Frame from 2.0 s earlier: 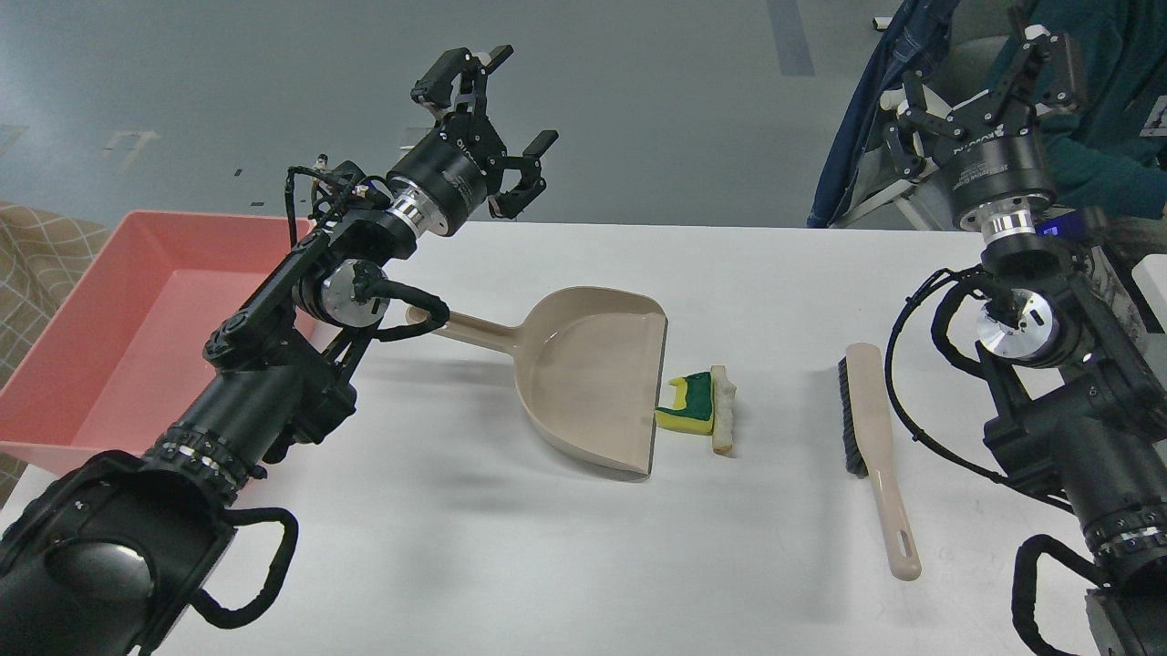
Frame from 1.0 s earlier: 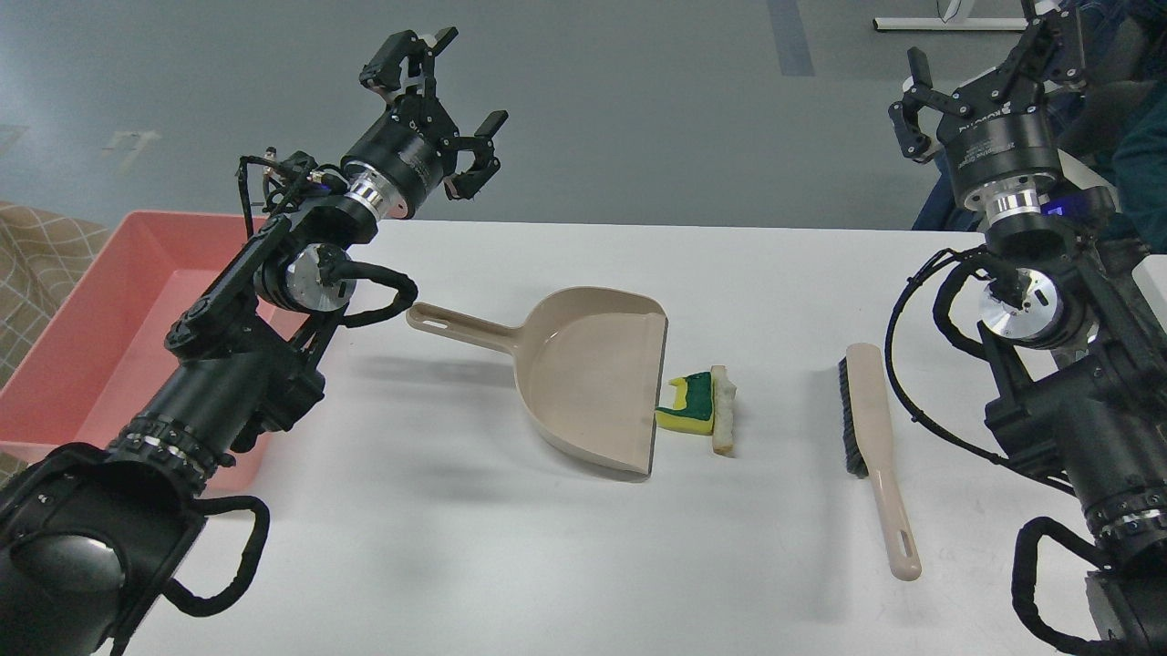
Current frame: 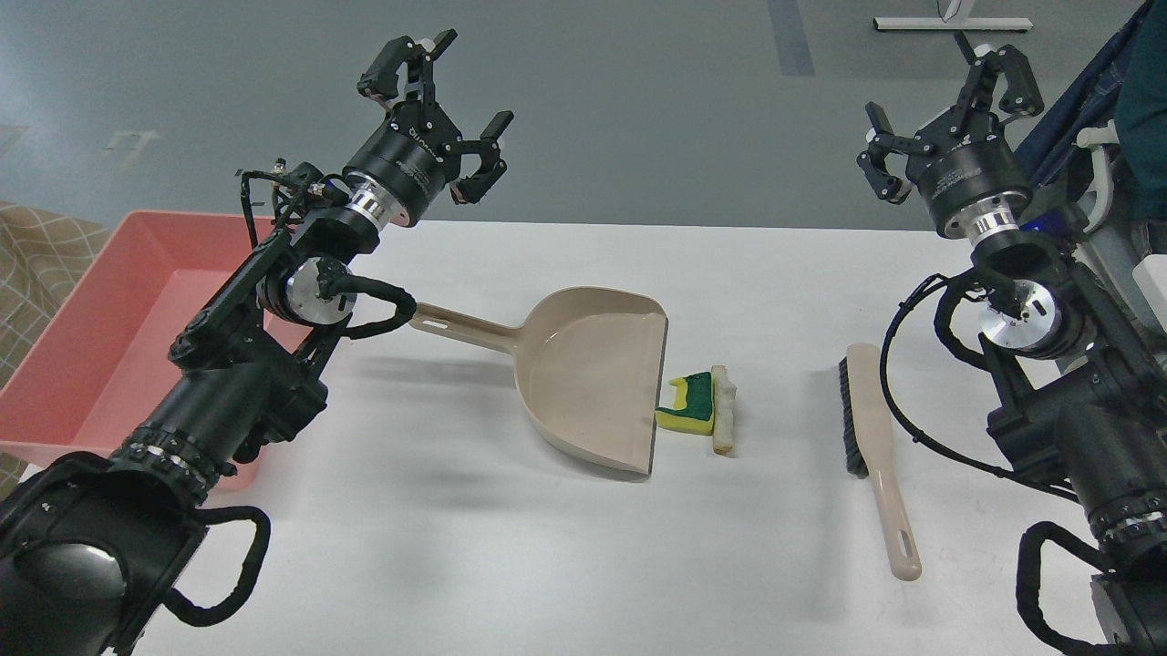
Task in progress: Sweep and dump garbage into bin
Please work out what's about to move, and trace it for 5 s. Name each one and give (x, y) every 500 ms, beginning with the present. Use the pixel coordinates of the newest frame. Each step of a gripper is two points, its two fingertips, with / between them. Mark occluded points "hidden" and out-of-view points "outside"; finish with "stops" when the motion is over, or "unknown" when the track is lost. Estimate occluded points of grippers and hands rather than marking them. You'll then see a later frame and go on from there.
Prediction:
robot's left gripper: (453, 38)/(506, 112) (460, 41)/(513, 115) (508, 73)/(540, 152) (476, 185)/(463, 237) (468, 286)/(435, 318) (468, 341)/(430, 370) (479, 312)/(444, 346) (475, 309)/(443, 345) (462, 321)/(462, 321) (466, 306)/(466, 306) (453, 286)/(453, 286)
robot's right gripper: (959, 37)/(876, 103) (956, 37)/(873, 102) (944, 46)/(861, 110) (955, 60)/(873, 124) (953, 61)/(871, 125) (951, 63)/(869, 127) (950, 62)/(868, 126) (949, 61)/(867, 126) (943, 61)/(862, 126) (945, 61)/(864, 125) (961, 52)/(904, 131)

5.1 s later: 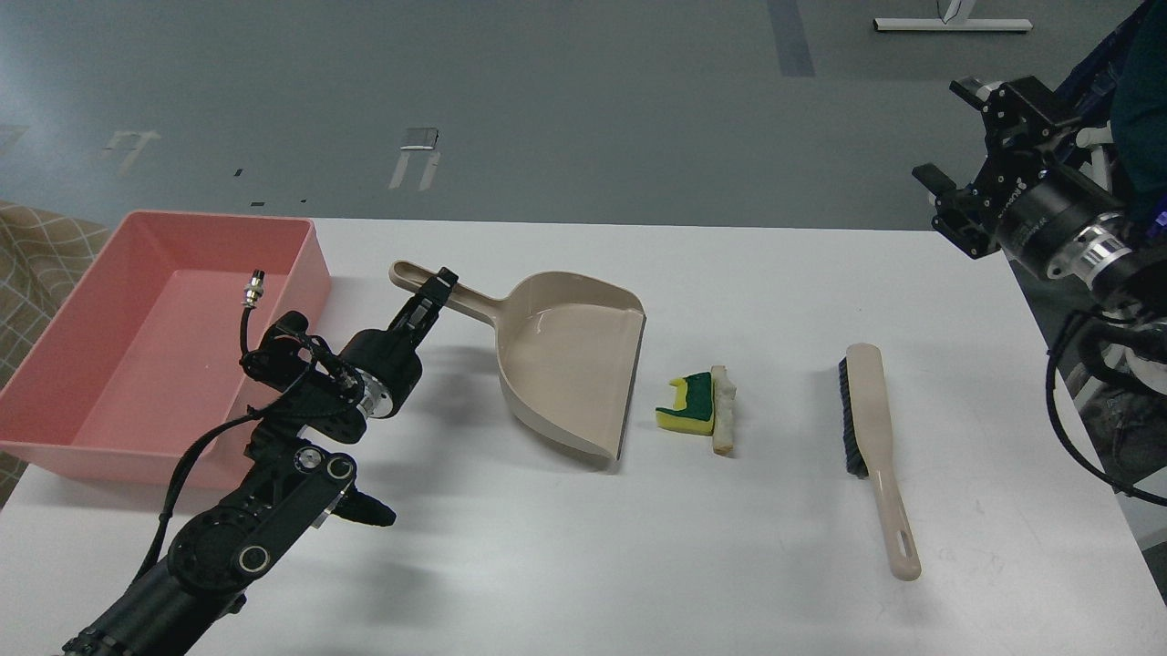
beige dustpan: (556, 355) (563, 353) (585, 361) stops
beige hand brush: (875, 452) (875, 452) (875, 452) (875, 452) (875, 452) (875, 452) (875, 452) (875, 452) (875, 452) (868, 449) (831, 443)
robot's left gripper: (447, 283)/(447, 283) (456, 273)/(456, 273) (487, 292)/(487, 292) (479, 291)/(479, 291) (483, 290)/(483, 290) stops
robot's right gripper: (960, 76)/(917, 157) (1022, 266)/(1042, 333) (1021, 398)/(1070, 457) (991, 457)/(1046, 514) (924, 469)/(978, 519) (882, 481)/(924, 513) (864, 485)/(902, 515) (859, 492)/(886, 513) (870, 507)/(870, 507) (874, 497)/(874, 497) (866, 482)/(866, 482)

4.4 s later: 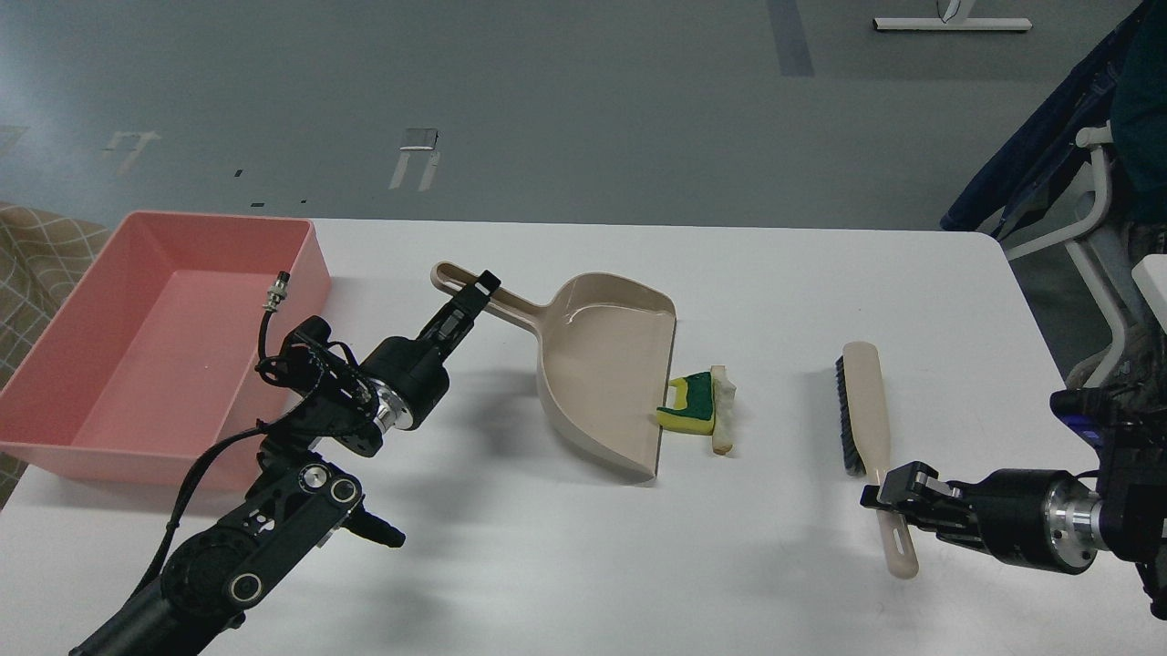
beige dustpan: (591, 363) (592, 367) (592, 371) (589, 375) (589, 375) (591, 375) (597, 372) (612, 345) (594, 261) (540, 171) (446, 122)
beige hand brush: (872, 450) (835, 443) (798, 436) (773, 436) (697, 424) (665, 398) (735, 298) (896, 202) (946, 276) (946, 306) (934, 311)
yellow and green sponge: (687, 405) (687, 405) (687, 405) (687, 405) (651, 407) (598, 403) (605, 400) (627, 372) (588, 289) (520, 205) (430, 160)
piece of white bread: (724, 410) (724, 410) (724, 410) (724, 410) (685, 409) (637, 400) (662, 390) (703, 355) (686, 252) (634, 147) (515, 107)
robot's left gripper: (490, 285)/(490, 285) (490, 285)/(490, 285) (490, 293)/(490, 293) (486, 304)/(486, 304) (488, 304)/(488, 304) (489, 304)/(489, 304) (488, 301)/(488, 301) (487, 296)/(487, 296) (450, 242)/(450, 242) (397, 181)/(397, 181) (294, 153)/(294, 153)
robot's right gripper: (871, 504)/(871, 504) (872, 476)/(872, 476) (805, 492)/(805, 492) (777, 493)/(777, 493) (700, 487)/(700, 487) (666, 459)/(666, 459) (738, 356)/(738, 356) (897, 257)/(897, 257) (939, 335)/(939, 335) (928, 357)/(928, 357) (920, 361)/(920, 361)

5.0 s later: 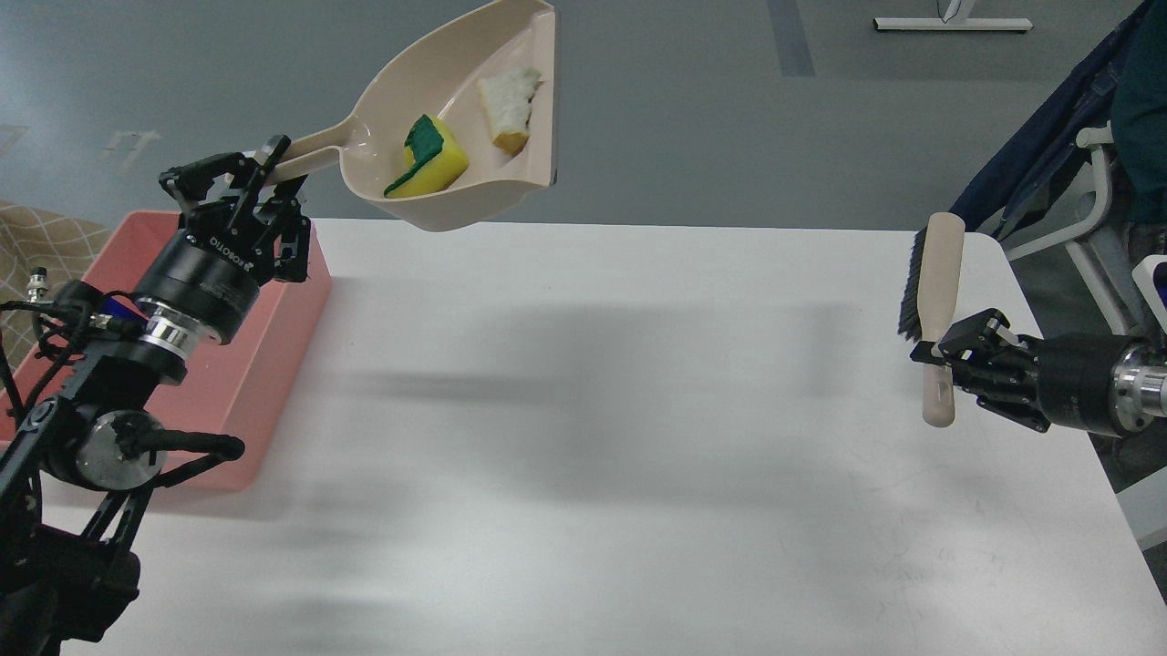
beige dustpan: (443, 120) (299, 167) (155, 214) (100, 248) (83, 265) (55, 233) (96, 155) (305, 137) (538, 248) (592, 319) (600, 355)
beige hand brush: (934, 312) (930, 314) (927, 316) (924, 318) (919, 320) (916, 324) (915, 327) (913, 329) (910, 335) (909, 342) (907, 346)
yellow and green sponge: (427, 159) (280, 201) (134, 243) (82, 272) (104, 298) (176, 327) (244, 348) stops
piece of white bread: (511, 106) (349, 159) (187, 213) (130, 251) (152, 285) (211, 309) (266, 323) (266, 323) (266, 323) hidden (266, 323)
robot's left gripper: (290, 154)/(290, 154) (116, 200)/(116, 200) outside outside outside outside outside (152, 53)/(152, 53) (460, 194)/(460, 194) (493, 260)/(493, 260) (496, 283)/(496, 283)
robot's right gripper: (920, 361)/(920, 361) (915, 361)/(915, 361) (913, 365)/(913, 365) (911, 366)/(911, 366) (907, 368)/(907, 368) (902, 376)/(902, 376) (902, 376)/(902, 376) (898, 379)/(898, 379) (898, 388)/(898, 388) stops

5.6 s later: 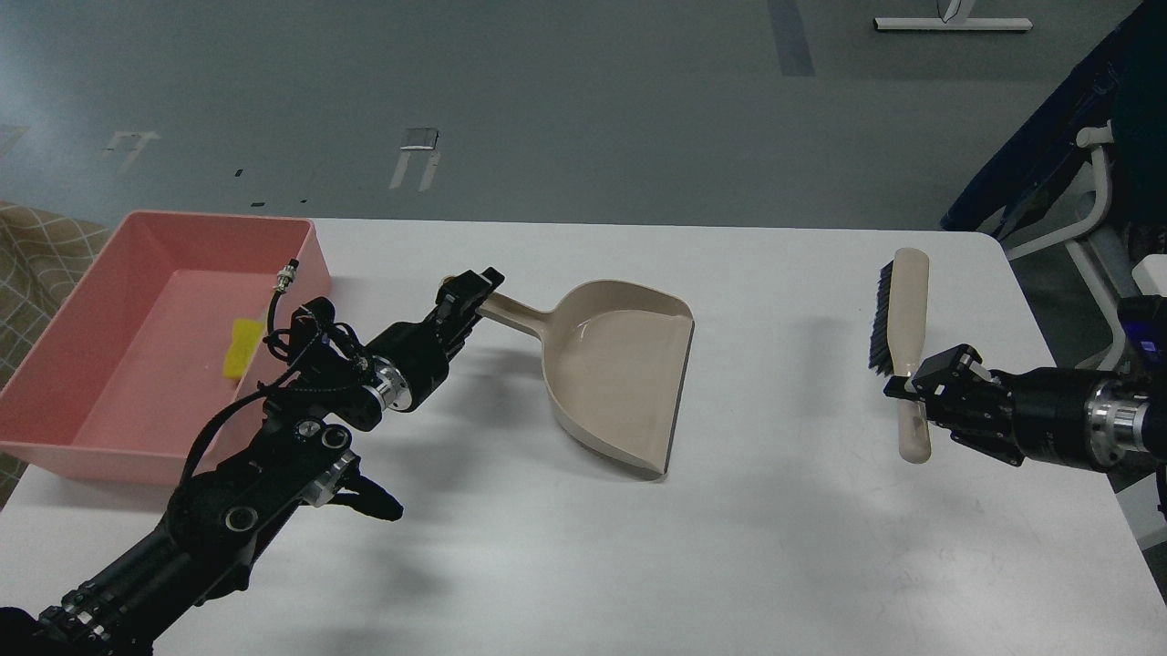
beige hand brush: (904, 346) (899, 359) (891, 376) (888, 394) (889, 408) (878, 404) (874, 418) (875, 420) (874, 427) (865, 439) (864, 439)
robot's left gripper: (497, 273)/(482, 309) (486, 288)/(468, 334) (472, 330)/(454, 375) (465, 336)/(447, 381) (466, 335)/(448, 380) (464, 332)/(447, 377) (461, 332)/(443, 376) (461, 331)/(443, 376) (465, 330)/(447, 375) (466, 329)/(449, 374) (457, 332)/(439, 375)
robot's right gripper: (893, 396)/(893, 396) (892, 395)/(892, 395) (887, 415)/(887, 415) (872, 449)/(872, 449) (885, 462)/(885, 462) (876, 457)/(876, 457) (871, 475)/(871, 475) (874, 475)/(874, 475) (862, 473)/(884, 491) (858, 465)/(903, 501) (890, 438)/(943, 480)

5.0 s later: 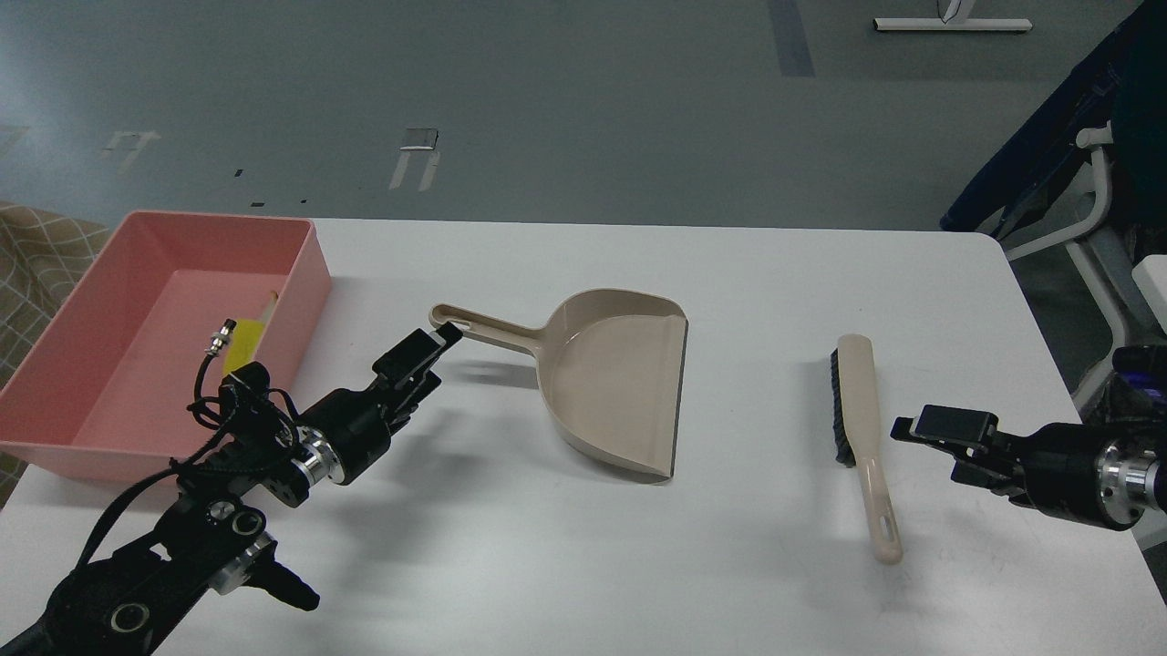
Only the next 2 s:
robot's left gripper: (456, 332)/(438, 376) (357, 264)/(353, 314) (251, 10)/(294, 92) outside/(379, 53) (414, 49)/(461, 123)
robot's right gripper: (892, 435)/(945, 477) (998, 236)/(1037, 292) outside/(1043, 70) outside outside/(805, 37)

